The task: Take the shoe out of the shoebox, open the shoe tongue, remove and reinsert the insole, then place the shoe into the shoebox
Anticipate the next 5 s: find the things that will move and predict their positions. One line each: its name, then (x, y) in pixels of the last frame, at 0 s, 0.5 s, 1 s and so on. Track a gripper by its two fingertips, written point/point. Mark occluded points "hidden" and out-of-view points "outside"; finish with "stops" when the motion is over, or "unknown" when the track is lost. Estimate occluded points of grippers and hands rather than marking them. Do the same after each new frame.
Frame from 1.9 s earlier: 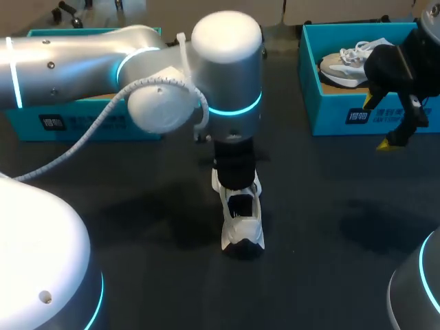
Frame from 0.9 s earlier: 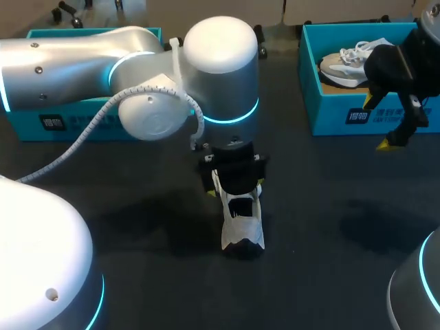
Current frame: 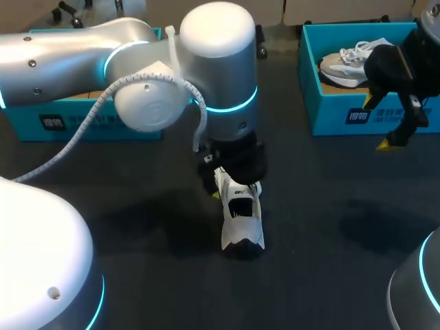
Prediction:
white sneaker with black logo: (239, 201) (239, 201) (239, 201) (239, 201) (239, 201) (239, 201) (239, 201) (233, 194) (228, 186) (224, 169) (221, 140)
robot's left gripper: (250, 174)/(218, 194) (235, 172)/(216, 204) (230, 193)/(222, 230) (236, 207)/(232, 246) (243, 215)/(243, 252) (246, 219)/(247, 255) (246, 220)/(248, 256) (241, 227)/(241, 248) (234, 239)/(234, 245) (231, 218)/(231, 223) (225, 188)/(225, 193)

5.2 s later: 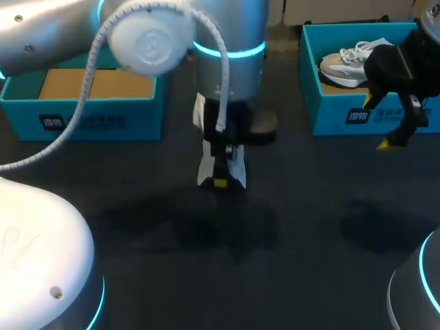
white sneaker with black logo: (220, 129) (209, 116) (192, 107) (171, 98) (161, 91) (153, 82) (134, 67) (131, 64) stops
robot's left gripper: (222, 179)/(221, 185) (205, 169)/(204, 174) (182, 152)/(180, 158) (157, 142)/(154, 147) (149, 139)/(146, 144) (137, 124)/(135, 129) (116, 105)/(114, 110) stops

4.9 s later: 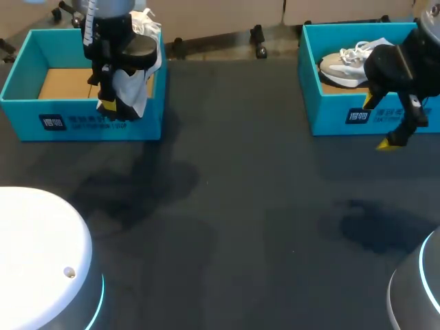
white sneaker with black logo: (131, 64) (131, 64) (118, 56) (103, 48) (82, 40) (59, 34) (49, 31) (45, 30) stops
robot's left gripper: (114, 104)/(111, 109) (114, 104)/(111, 109) (110, 102)/(107, 106) (92, 89)/(90, 93) (71, 79)/(69, 83) (48, 70)/(46, 74) (35, 67)/(33, 71) (35, 67)/(33, 71) (35, 67)/(33, 71) (34, 65)/(32, 70) (15, 60)/(11, 64)

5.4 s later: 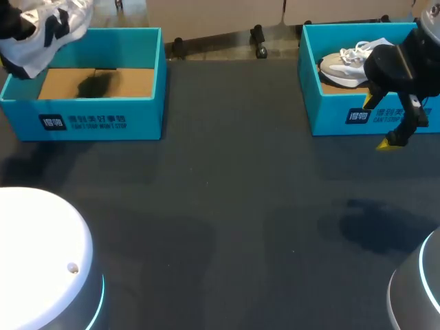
white sneaker with black logo: (45, 30) (52, 35) (57, 40) (61, 46) (65, 52) (70, 58) (76, 69) (81, 81) (84, 91) (88, 99) (89, 102)
robot's left gripper: (6, 60)/outside (4, 63)/outside outside outside outside (9, 57)/(2, 56) (19, 63)/(12, 62) (28, 78)/(22, 76) (32, 89)/(26, 88) (37, 99)/(32, 98) (39, 105)/(33, 103)

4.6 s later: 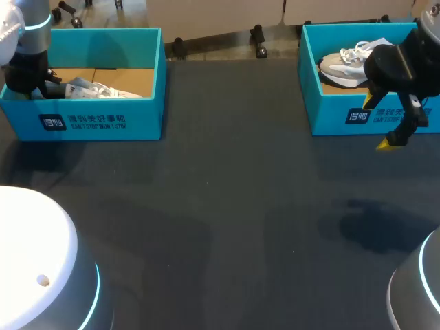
robot's left gripper: (38, 101)/(32, 99) (39, 105)/(33, 103) (49, 105)/(25, 99) (50, 88)/(26, 85) (39, 70)/(12, 69) (30, 53)/outside (31, 54)/outside (31, 51)/outside (37, 50)/(1, 66) (41, 60)/(7, 79) (42, 63)/(7, 83)
robot's right gripper: (381, 148)/(369, 112) (381, 148)/(369, 112) (381, 148)/(369, 112) (381, 148)/(369, 112) (381, 148)/(369, 112) (381, 148)/(369, 112) (382, 148)/(369, 112) (412, 118)/(401, 83) (438, 88)/(436, 54) outside (436, 66)/outside

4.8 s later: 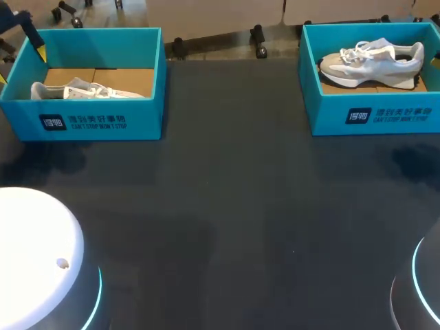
robot's right gripper: (437, 66)/outside (436, 63)/outside (439, 47)/outside (429, 35)/outside (430, 30)/outside (423, 34)/outside (418, 40)/(434, 39) (416, 45)/(430, 44) (415, 52)/(429, 52) (414, 57)/(429, 57) (411, 63)/(426, 63)

